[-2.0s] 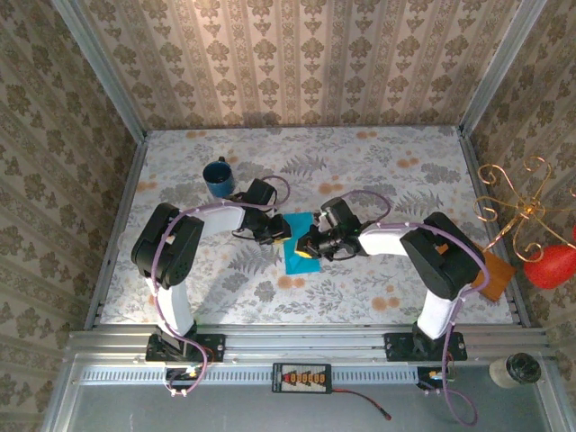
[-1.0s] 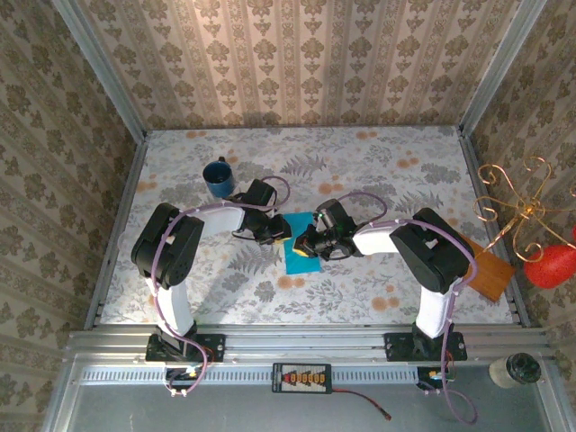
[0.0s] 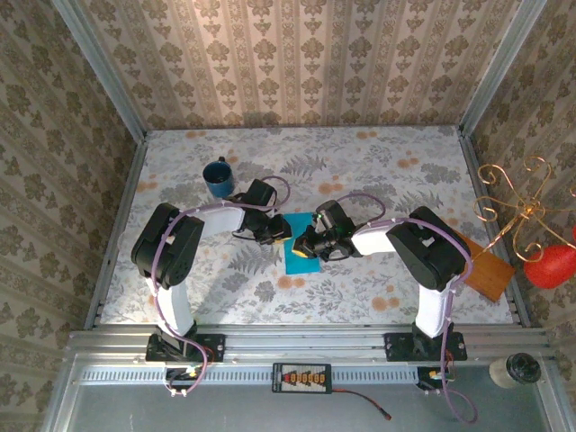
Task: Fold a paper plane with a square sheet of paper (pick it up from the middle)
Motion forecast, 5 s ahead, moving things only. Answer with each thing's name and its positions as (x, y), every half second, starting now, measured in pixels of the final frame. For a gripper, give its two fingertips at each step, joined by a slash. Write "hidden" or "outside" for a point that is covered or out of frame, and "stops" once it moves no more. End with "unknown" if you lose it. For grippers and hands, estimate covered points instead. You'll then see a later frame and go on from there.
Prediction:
robot's left gripper: (285, 239)/(289, 237) (285, 239)/(289, 237) (285, 239)/(290, 237) (285, 239)/(290, 237) (285, 239)/(290, 237) (281, 233)/(285, 231) (261, 238)/(267, 234) (282, 241)/(283, 241) (290, 241)/(290, 241) stops
robot's right gripper: (294, 249)/(294, 249) (294, 248)/(294, 248) (294, 248)/(295, 248) (294, 247)/(294, 247) (295, 247)/(295, 247) (293, 245)/(296, 247) (289, 242)/(296, 247) (297, 247)/(298, 247) (298, 247)/(298, 247) (298, 247)/(298, 247) (306, 242)/(307, 242)

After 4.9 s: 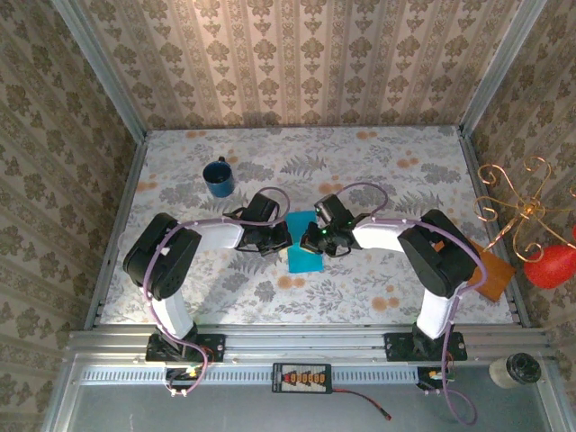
robot's left gripper: (290, 245)/(290, 245) (291, 243)/(291, 243) (293, 237)/(294, 236) (300, 253)/(302, 252) (302, 258)/(304, 258) (301, 259)/(303, 258) (299, 259)/(301, 258) (296, 260)/(298, 259) (288, 268)/(290, 267) (286, 260)/(288, 259) (293, 258)/(294, 258)

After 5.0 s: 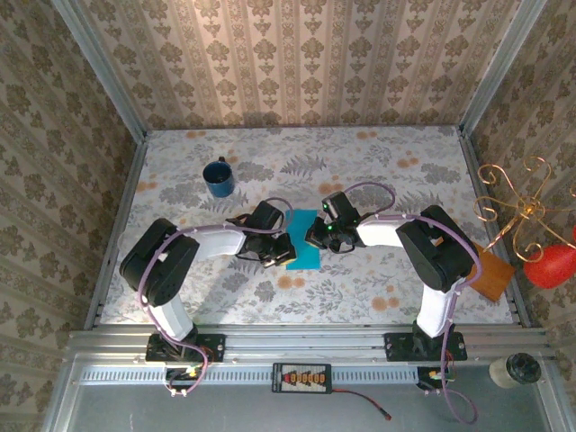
robot's left gripper: (293, 258)/(294, 258) (292, 259)/(293, 259) (293, 259)/(293, 259) (293, 259)/(293, 259) (294, 259)/(294, 259) (296, 258)/(296, 258) (296, 257)/(296, 257) (296, 236)/(299, 234) (292, 238)/(296, 236) stops
robot's right gripper: (310, 240)/(310, 240) (312, 235)/(313, 236) (305, 242)/(305, 242) (303, 249)/(303, 249) (308, 244)/(309, 244) (318, 235)/(319, 235) (327, 227)/(328, 227) (329, 220)/(340, 224) (321, 238)/(329, 242) (315, 239)/(321, 242) (312, 240)/(316, 243)

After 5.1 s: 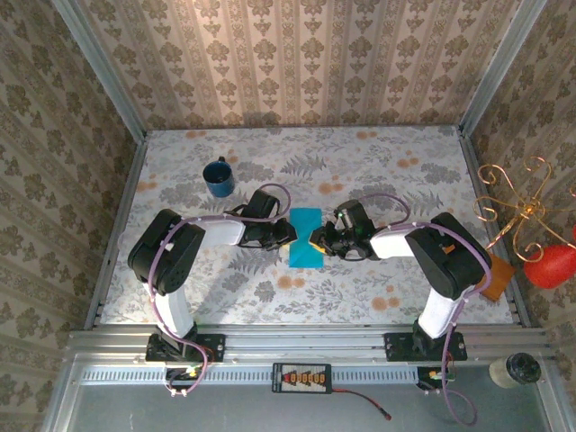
folded turquoise paper: (306, 238) (306, 238) (305, 237) (294, 213) (286, 203) (288, 202) (283, 202) (277, 203) (271, 204) (271, 218) (279, 232)
robot's left gripper: (292, 240)/(295, 239) (292, 240)/(295, 239) (283, 235)/(289, 232) (253, 225)/(268, 210) (278, 219)/(286, 205) (281, 209)/(284, 203) (282, 210)/(283, 207) (277, 211)/(277, 211) (269, 209)/(269, 209) (260, 219)/(260, 219) (278, 232)/(281, 233)
robot's right gripper: (311, 240)/(314, 243) (308, 241)/(311, 243) (310, 240)/(311, 241) (301, 211)/(301, 211) (292, 199)/(292, 199) (295, 199)/(296, 199) (296, 198)/(297, 201) (308, 201)/(317, 210) (330, 204)/(344, 211) (347, 205)/(362, 213) (357, 210)/(371, 220)

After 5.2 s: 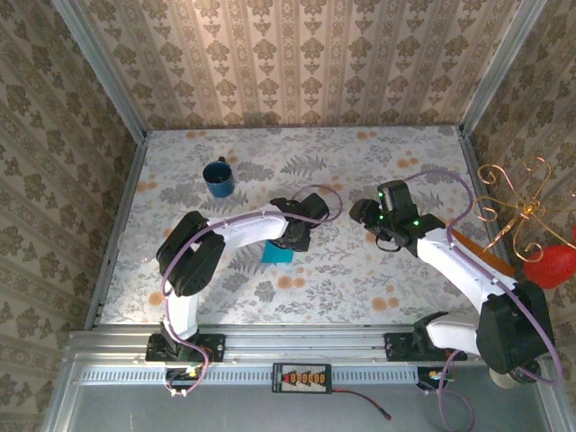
folded turquoise paper: (283, 236) (284, 238) (283, 238) (286, 239) (293, 240) (300, 240) stops
robot's left gripper: (287, 240)/(295, 242) (255, 222)/(274, 217) (219, 246)/(244, 230) (228, 247)/(251, 232) (253, 253)/(276, 242) (271, 260)/(287, 252) (281, 256)/(291, 250) (283, 252)/(292, 247) (284, 254)/(293, 249) (285, 251)/(292, 246) (289, 239)/(293, 236)
robot's right gripper: (357, 210)/(371, 220) (328, 228)/(338, 233) (288, 241)/(292, 242) (289, 247)/(294, 248) (305, 250)/(310, 250) (308, 239)/(312, 241) stops

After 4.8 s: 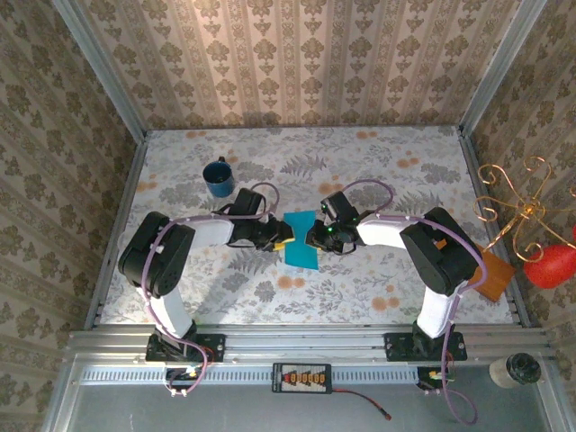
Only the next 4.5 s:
robot's left gripper: (288, 243)/(294, 238) (289, 239)/(291, 237) (288, 238)/(288, 238) (286, 239)/(286, 239) (286, 240)/(286, 240) (286, 240)/(286, 240) (286, 240)/(286, 240) (286, 240)/(287, 239) (274, 233)/(279, 229) (285, 238)/(290, 235)
robot's right gripper: (309, 241)/(313, 243) (308, 240)/(313, 242) (304, 222)/(320, 224) (301, 242)/(324, 225) (293, 268)/(308, 246) (297, 265)/(307, 250) (297, 261)/(304, 251) (293, 258)/(295, 255) (293, 262)/(293, 262) (293, 267)/(293, 267)

